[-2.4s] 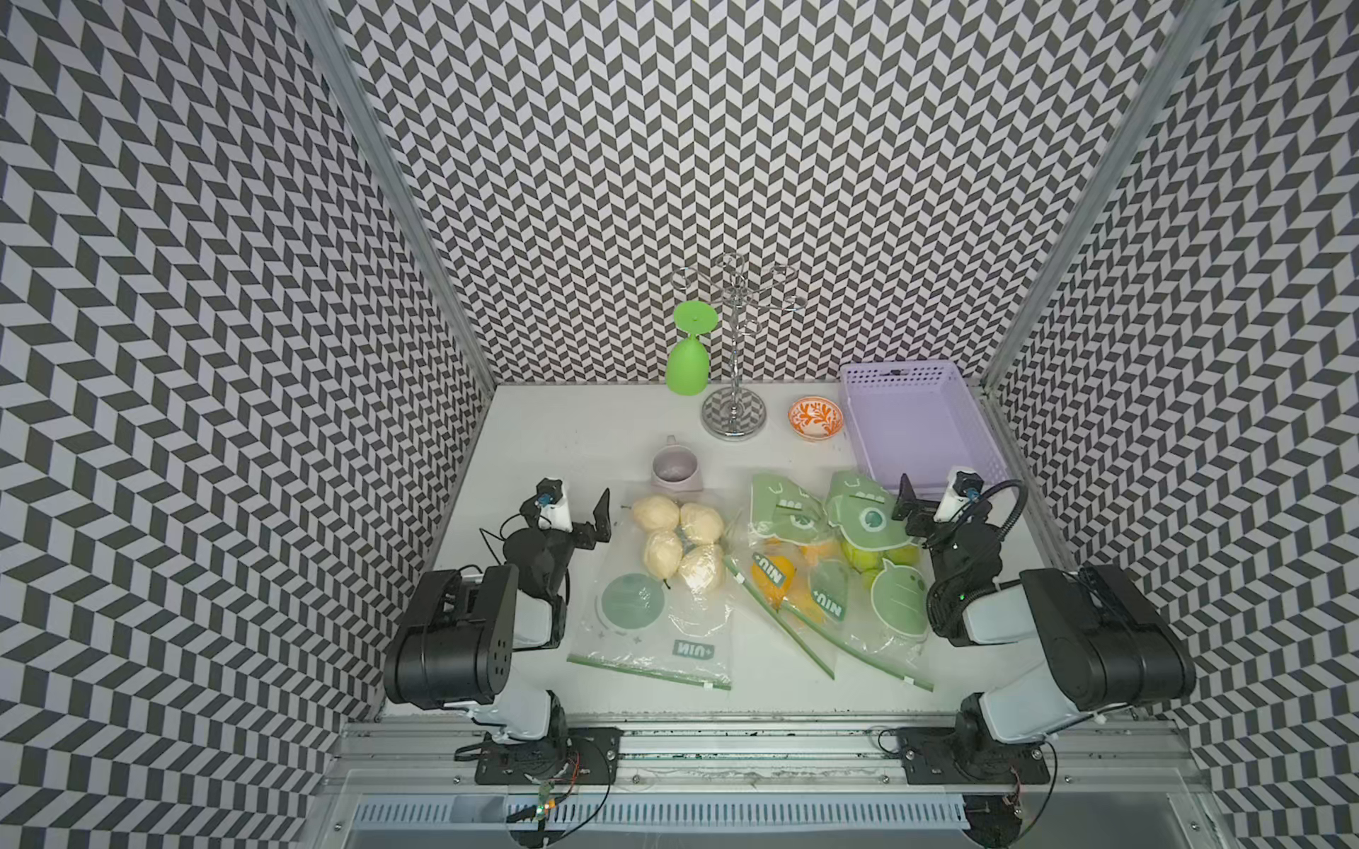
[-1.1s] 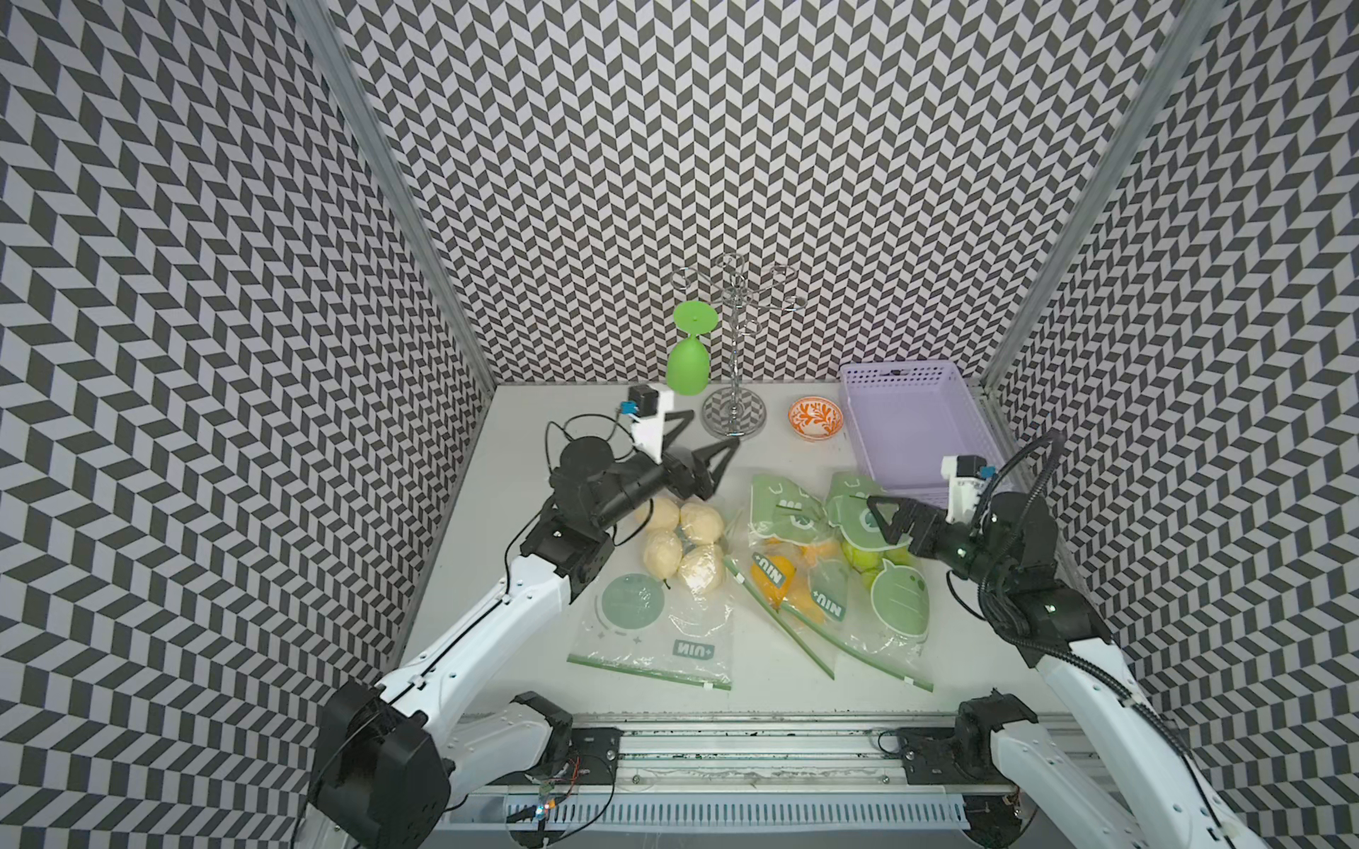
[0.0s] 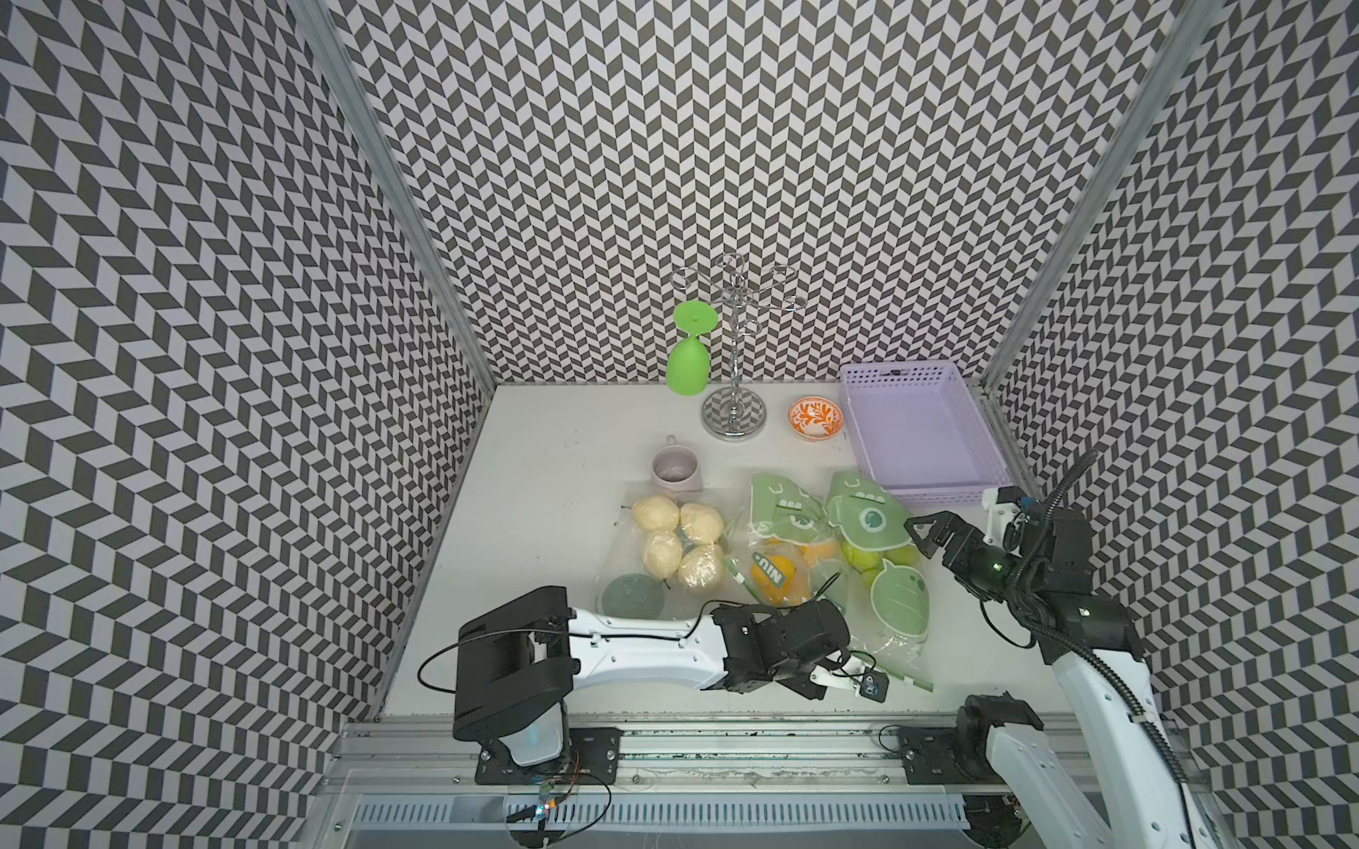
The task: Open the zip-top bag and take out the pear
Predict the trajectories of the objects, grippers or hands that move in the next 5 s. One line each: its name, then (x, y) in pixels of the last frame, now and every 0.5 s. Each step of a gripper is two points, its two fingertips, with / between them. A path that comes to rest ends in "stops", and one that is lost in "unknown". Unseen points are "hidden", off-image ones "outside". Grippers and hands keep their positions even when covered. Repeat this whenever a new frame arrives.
clear zip-top pear bag: (875, 577) (878, 573) (883, 552) (865, 509) (854, 491) (856, 495) (856, 496) (857, 498) (857, 506) stops
green pear: (898, 550) (898, 551) (895, 556) (869, 540) (857, 532) (860, 536) (860, 539) (860, 539) stops
green pear: (862, 552) (862, 552) hidden (815, 505) (818, 509) (820, 513) (821, 515) (820, 517) stops
green pear: (888, 520) (888, 520) hidden (835, 543) (838, 546) (841, 548) (841, 549) stops
green pear: (856, 516) (856, 516) hidden (811, 512) (815, 505) (818, 501) (818, 503) (821, 506) stops
robot's left gripper: (838, 628)/(828, 668) (845, 626)/(844, 628) (867, 581)/(867, 582) (858, 424)/(858, 425) (836, 415)/(837, 415) (835, 420)/(836, 420) (836, 423)/(836, 424) (836, 421)/(848, 454) (916, 443)/(914, 508) (911, 472)/(907, 526) (910, 482)/(908, 518)
robot's right gripper: (908, 523)/(944, 554) (914, 505)/(946, 534) (936, 450)/(964, 477) (968, 398)/(997, 405) (937, 481)/(958, 460) (928, 482)/(962, 467) (922, 490)/(942, 481) (928, 487)/(929, 486) (922, 494)/(924, 493) (925, 506)/(927, 504) (928, 503)/(930, 502)

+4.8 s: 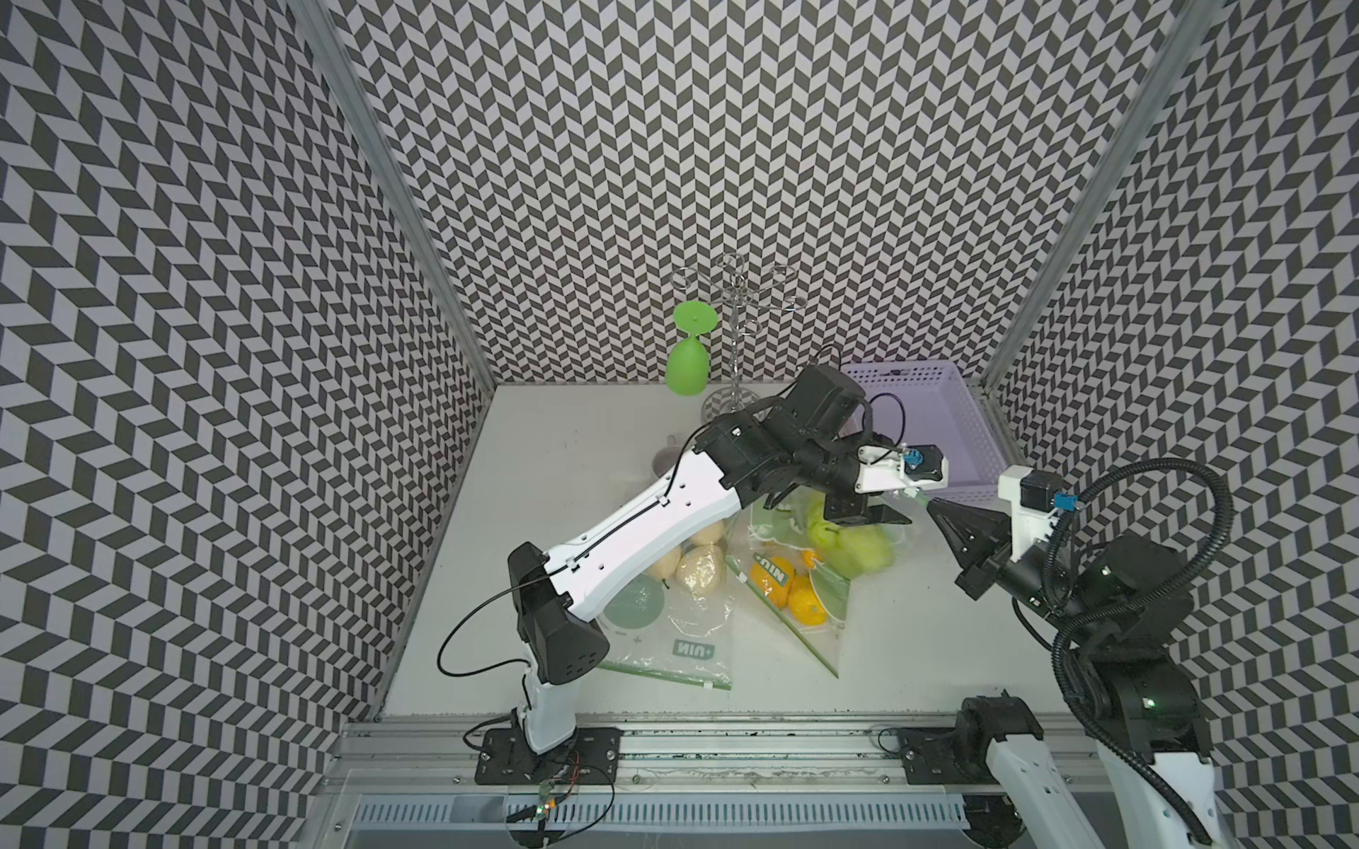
clear zip-top pear bag: (858, 512) (858, 512) (858, 512) (862, 514) (865, 498) (852, 468) (798, 445) (790, 479) (807, 517) stops
green pear: (866, 548) (866, 548) (865, 548) (867, 549) (879, 534) (873, 519) (802, 504) (767, 520) (772, 537) stops
green pear: (826, 526) (826, 528) (826, 529) (827, 523) (835, 517) (827, 508) (762, 485) (734, 494) (744, 510) stops
green pear: (845, 558) (845, 558) (845, 558) (845, 558) (855, 544) (852, 531) (780, 516) (745, 523) (751, 534) stops
green pear: (824, 514) (824, 515) (824, 516) (826, 525) (827, 514) (818, 498) (752, 475) (725, 487) (737, 504) stops
robot's left gripper: (911, 478)/(908, 520) (922, 487)/(920, 519) (918, 495)/(918, 508) (901, 490)/(901, 495) (801, 426)/(803, 430) (772, 405)/(774, 409) (761, 325)/(764, 329) (808, 439)/(810, 444) (842, 470)/(843, 475) stops
robot's right gripper: (928, 504)/(930, 502) (928, 504)/(930, 502) (928, 505)/(929, 504) (929, 503)/(931, 502) (961, 475)/(963, 475) (944, 458)/(946, 457) (832, 406)/(833, 404) (850, 536)/(851, 536) (907, 523)/(922, 533) (836, 520)/(848, 524) (857, 520)/(867, 524)

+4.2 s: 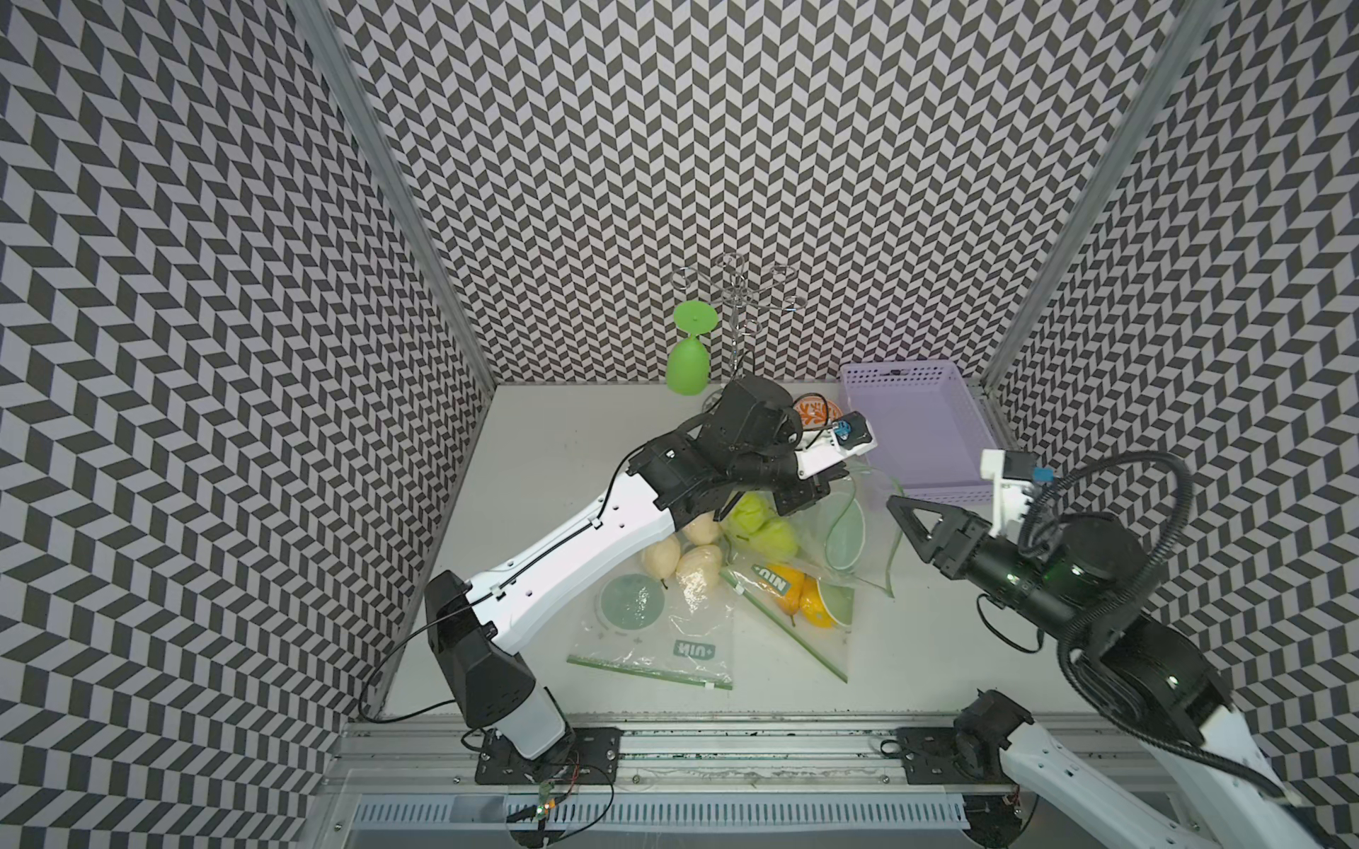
green pear: (773, 539) (774, 541) (774, 543) (775, 545) (775, 545) (778, 545) (780, 545) (781, 545) (784, 544) (795, 537) (807, 530)
green pear: (745, 512) (747, 514) (750, 516) (752, 518) (755, 519) (757, 517) (759, 516) (761, 517) (764, 516) (774, 504) (784, 493)
robot's left gripper: (843, 468)/(845, 472) (843, 469)/(845, 474) (842, 468)/(843, 472) (864, 477)/(866, 482) (876, 497)/(878, 502) (698, 406)/(738, 436) (687, 457)/(712, 478) (708, 462)/(727, 480) (729, 469)/(741, 481) (758, 477)/(759, 477) (784, 458)/(784, 458)
robot's right gripper: (889, 499)/(901, 503) (838, 520)/(848, 524) (861, 522)/(870, 526) (800, 541)/(809, 544) (796, 563)/(807, 566) (797, 565)/(810, 569) (809, 561)/(821, 566) (811, 561)/(823, 566) (812, 563)/(824, 568) (819, 556)/(829, 561) (821, 556)/(832, 560)

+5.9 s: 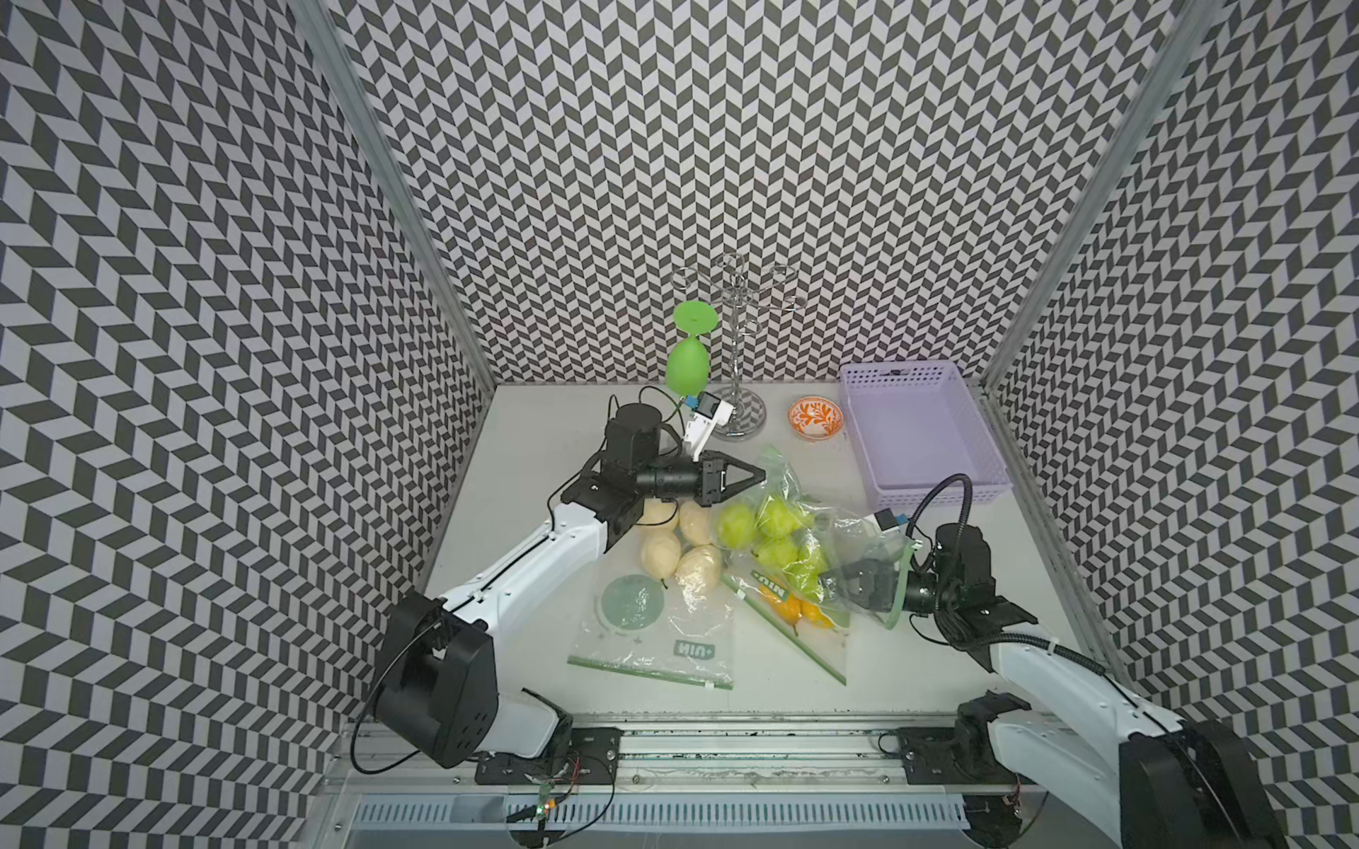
clear zip-top pear bag: (818, 541) (799, 541) (791, 534) (782, 527) (765, 511) (756, 501) (759, 509) (762, 519) (764, 528) (762, 536) (768, 540)
green pear: (807, 565) (805, 560) (814, 559) (827, 553) (871, 509) (892, 460) (886, 435) (881, 414) (873, 396) (860, 395) (860, 395)
green pear: (779, 518) (766, 524) (757, 522) (748, 519) (735, 514) (726, 512) (728, 514) (731, 517) (733, 521) stops
green pear: (777, 552) (765, 557) (759, 554) (753, 551) (746, 546) (741, 543) (743, 546) (745, 549) (748, 552) stops
green pear: (737, 526) (724, 534) (717, 537) (711, 538) (700, 541) (692, 543) (694, 545) (695, 546) (696, 548) stops
robot's left gripper: (764, 474)/(765, 474) (759, 485)/(759, 485) (740, 489)/(740, 489) (688, 483)/(688, 483) (661, 487)/(661, 487) (660, 489)/(660, 489) (668, 494)/(669, 494) (672, 498)/(672, 498) (677, 501)/(677, 501) (666, 515)/(684, 518) (687, 538)/(700, 539)
robot's right gripper: (819, 579)/(828, 584) (797, 576)/(814, 582) (801, 567)/(815, 574) (826, 559)/(838, 567) (865, 521)/(877, 534) (901, 443)/(915, 465) (894, 431)/(913, 454) (832, 521)/(837, 525) (801, 554)/(804, 557) (785, 564)/(792, 567) (784, 566)/(792, 569)

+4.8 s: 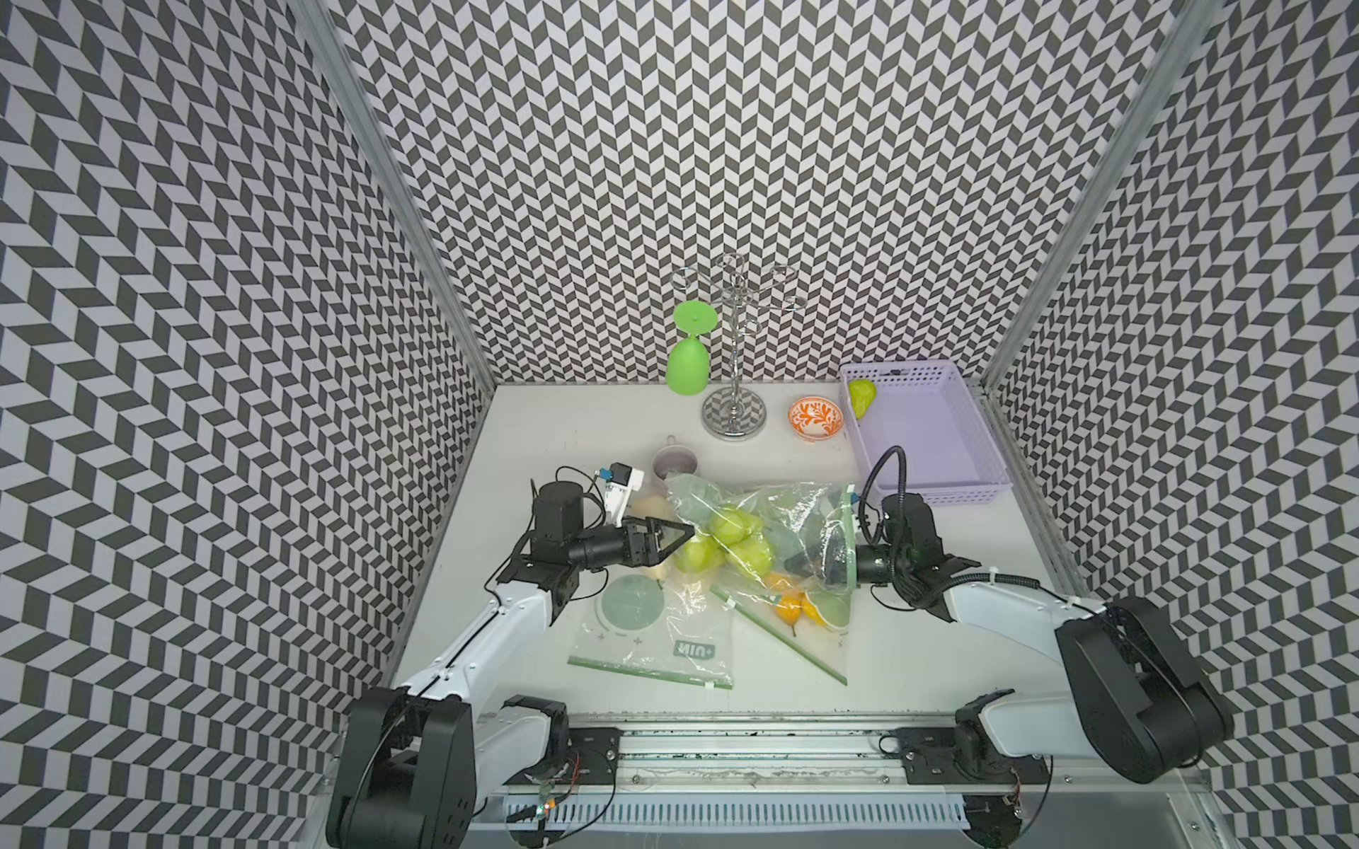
clear zip-top pear bag: (762, 537) (777, 543) (796, 545) (793, 546) (785, 549) (774, 551) (766, 559) (758, 562) (754, 554) (747, 541) (744, 536)
green pear: (733, 526) (747, 531) (775, 537) (773, 540) (767, 544) (760, 546) (753, 547) (747, 552) (752, 554) (790, 565) (836, 518)
green pear: (750, 556) (762, 562) (788, 571) (783, 574) (774, 580) (771, 584) (765, 589) (758, 592) (760, 588) (741, 558) (746, 559)
green pear: (699, 552) (711, 556) (737, 552) (734, 551) (727, 553) (720, 557) (715, 563) stops
robot's left gripper: (670, 529)/(693, 531) (712, 531)/(712, 531) (735, 523)/(736, 524) (735, 520)/(735, 520) (724, 524)/(724, 524) (717, 530)/(717, 531) (715, 536)/(715, 537) (714, 540)/(714, 540) (705, 536)/(705, 536) (680, 530)/(680, 530) (678, 531)/(678, 531)
robot's right gripper: (785, 565)/(792, 569) (786, 573)/(797, 578) (795, 574)/(802, 575) (792, 583)/(797, 583) (788, 580)/(792, 581) (775, 581)/(787, 582) (760, 575)/(775, 576) (751, 582)/(763, 580) (758, 579)/(770, 579) (793, 546)/(802, 549) (843, 491)/(851, 499)

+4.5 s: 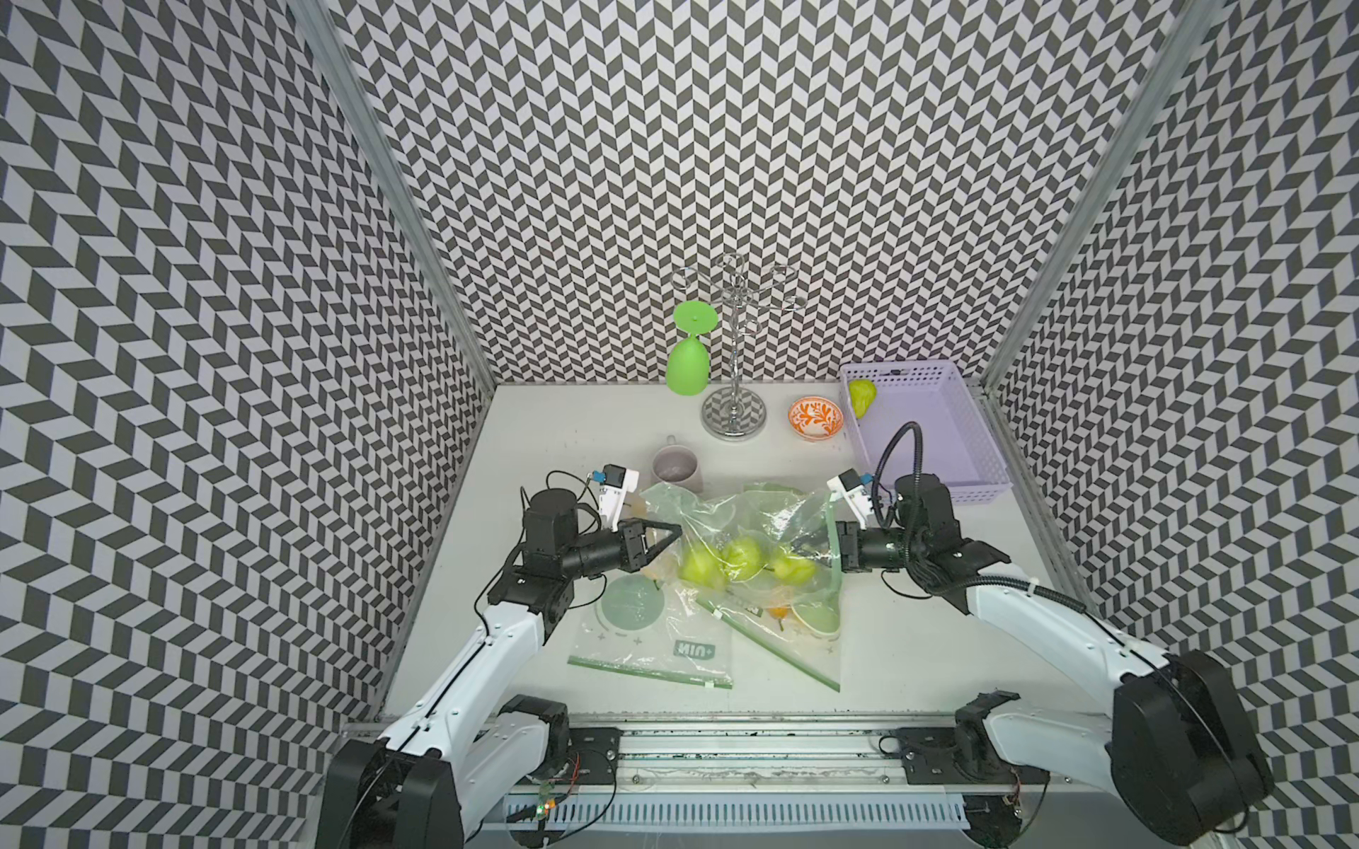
green pear: (790, 565) (836, 518) (883, 472) hidden (937, 446) stops
green pear: (741, 558) (746, 559) (751, 560) (752, 560) (754, 567) (755, 582) (755, 591) (748, 593) (750, 592) (786, 573) (859, 518)
robot's right gripper: (793, 546)/(802, 549) (843, 491)/(851, 499) (910, 448)/(921, 463) (894, 431)/(910, 451) (822, 563)/(826, 566) (782, 593)/(789, 596) (759, 593)/(778, 593) (741, 603)/(765, 594) (740, 597)/(757, 591) (771, 572)/(787, 570) (869, 502)/(882, 513)

